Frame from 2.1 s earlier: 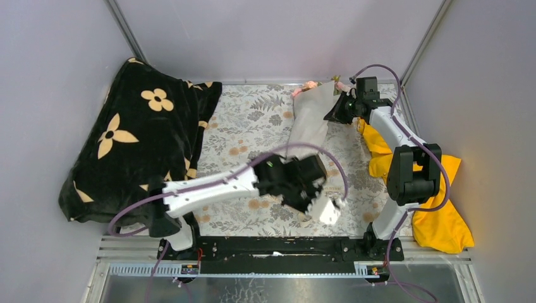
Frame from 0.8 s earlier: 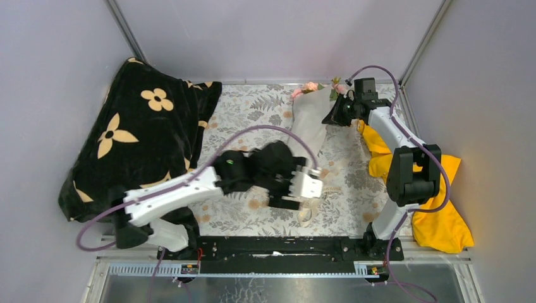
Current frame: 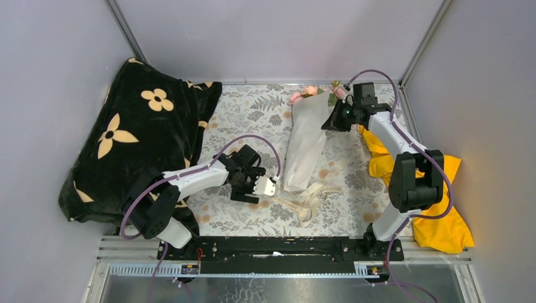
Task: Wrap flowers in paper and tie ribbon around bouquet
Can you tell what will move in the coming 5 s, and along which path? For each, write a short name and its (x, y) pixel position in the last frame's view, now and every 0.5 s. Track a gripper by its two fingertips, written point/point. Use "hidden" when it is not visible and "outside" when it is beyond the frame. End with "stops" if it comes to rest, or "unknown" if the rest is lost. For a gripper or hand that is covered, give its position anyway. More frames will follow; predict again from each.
paper-wrapped pink flower bouquet: (308, 134) (307, 144) stops
cream ribbon: (298, 201) (298, 199) (295, 196) (277, 174) (270, 166) stops
robot's left gripper: (250, 181)/(245, 199) (256, 181)/(256, 181) (276, 177)/(276, 177) (253, 98)/(253, 98) (212, 118)/(229, 114) (268, 166)/(278, 184) (268, 191)/(273, 207) (269, 194)/(269, 209) (279, 199)/(267, 216) (276, 200)/(276, 200) (241, 54)/(241, 54)
robot's right gripper: (322, 128)/(322, 128) (320, 140)/(320, 140) (321, 144)/(321, 144) (326, 146)/(326, 146) (327, 146)/(327, 146) (327, 146)/(327, 146) (327, 146)/(327, 146) (327, 146)/(327, 146) (327, 147)/(327, 147) stops

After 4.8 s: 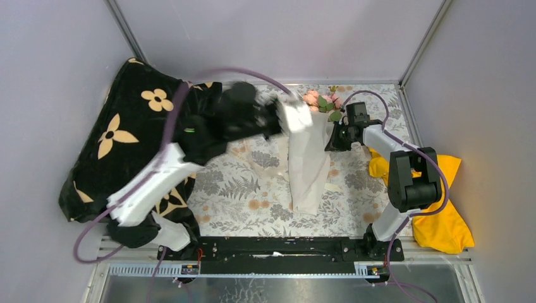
paper-wrapped pink flower bouquet: (311, 147) (299, 146) (288, 144) (292, 143) (293, 142) stops
cream ribbon: (268, 167) (261, 164) (266, 162) (266, 162) (266, 162) (266, 162) (266, 162) (298, 153) (330, 143) (339, 137) (305, 139)
robot's left gripper: (295, 117)/(295, 117) (248, 106)/(248, 106) (285, 155)/(285, 155) (295, 179)/(295, 179) (294, 176)/(294, 176) (294, 176)/(294, 176) (294, 175)/(294, 175) (294, 175)/(294, 175) (293, 175)/(293, 175) (293, 176)/(293, 176) (291, 182)/(291, 182)
robot's right gripper: (326, 149)/(326, 149) (314, 150)/(314, 150) (298, 151)/(298, 151) (301, 155)/(311, 158) (322, 147)/(336, 151) (312, 174)/(324, 177) (308, 166)/(313, 168) (321, 168)/(321, 168) (414, 109)/(414, 109) (402, 54)/(402, 54) (281, 86)/(281, 86)

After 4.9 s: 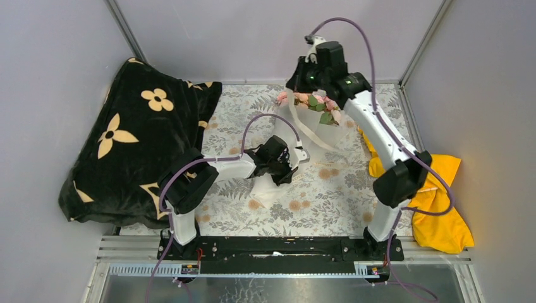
cream ribbon: (307, 137) (300, 147) (300, 154) (293, 153) stops
robot's left gripper: (291, 182)/(291, 182) (290, 185)/(290, 185) (291, 185)/(291, 185) (317, 127)/(317, 127) (299, 119)/(299, 119) (297, 121)/(297, 121) (299, 125)/(299, 125) (298, 126)/(299, 126) (285, 115)/(290, 128) (284, 137)/(284, 151) (284, 146)/(284, 146)
robot's right gripper: (287, 85)/(287, 85) (265, 109)/(281, 108) (294, 134)/(306, 134) (294, 148)/(302, 150) (292, 147)/(300, 149) (298, 146)/(308, 148) (288, 142)/(301, 143) (293, 143)/(293, 143) (297, 147)/(297, 147) (297, 145)/(297, 145) (297, 139)/(297, 139)

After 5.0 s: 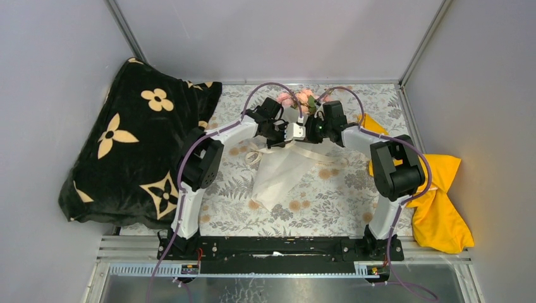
robot's left gripper: (284, 146)/(284, 146) (287, 151)/(287, 151) (292, 146)/(292, 146) (298, 139)/(298, 139) (296, 144)/(296, 144) (296, 145)/(296, 145) (295, 148)/(295, 148) (294, 152)/(294, 152) (294, 154)/(294, 154) (294, 154)/(294, 154) (292, 147)/(298, 155)
robot's right gripper: (296, 139)/(297, 139) (291, 133)/(298, 135) (296, 142)/(296, 142) (298, 162)/(301, 162) (309, 156)/(317, 157) (315, 147)/(322, 148) (297, 153)/(303, 155) (299, 160)/(307, 163) (304, 158)/(305, 159) (314, 162)/(314, 162) (311, 168)/(311, 168)

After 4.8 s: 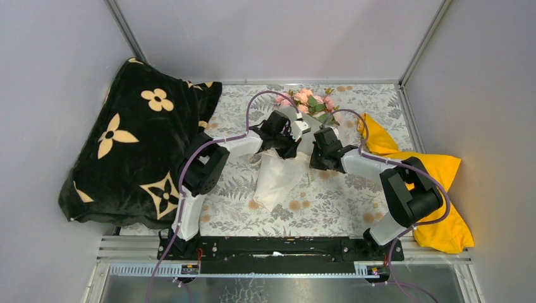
cream ribbon: (288, 157) (288, 156) (288, 155) (288, 155) (290, 154) (292, 154) (293, 153) (291, 150) (290, 146) (294, 142) (304, 145)
robot's left gripper: (294, 154)/(295, 155) (284, 126)/(296, 136) (260, 131)/(267, 135) (264, 138)/(266, 153) (271, 146)/(271, 146) (265, 138)/(265, 138) (254, 131)/(254, 131) (264, 141)/(264, 141) (265, 139)/(265, 139) (268, 142)/(268, 142) (193, 146)/(193, 146)
robot's right gripper: (311, 165)/(311, 165) (312, 171)/(312, 171) (312, 171)/(312, 171) (312, 173)/(312, 173) (313, 171)/(313, 171) (323, 171)/(323, 171) (323, 177)/(323, 177) (296, 140)/(296, 140) (289, 119)/(289, 119) (290, 118)/(290, 118) (430, 157)/(430, 157)

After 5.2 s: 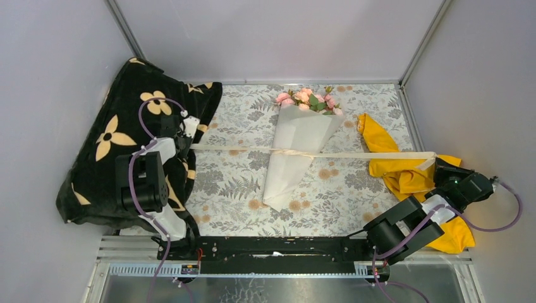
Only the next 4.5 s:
cream ribbon: (308, 153) (307, 155) (290, 153) (283, 155) (283, 155) (283, 155) (285, 156) (290, 156) stops
robot's left gripper: (181, 153)/(181, 153) (178, 153)/(178, 153) (201, 168)/(208, 182) (249, 141)/(254, 161) (259, 148)/(259, 150) (259, 154)/(259, 154) (259, 155)/(259, 155) (262, 151)/(264, 165) (269, 151)/(270, 156) (267, 158)/(267, 158)
robot's right gripper: (439, 159)/(439, 159) (435, 147)/(435, 147) (344, 141)/(358, 148) (318, 151)/(337, 154) (318, 152)/(329, 165) (320, 151)/(326, 164) (322, 160)/(322, 160) (329, 156)/(330, 158) (331, 159)/(332, 160) (334, 159)/(334, 159)

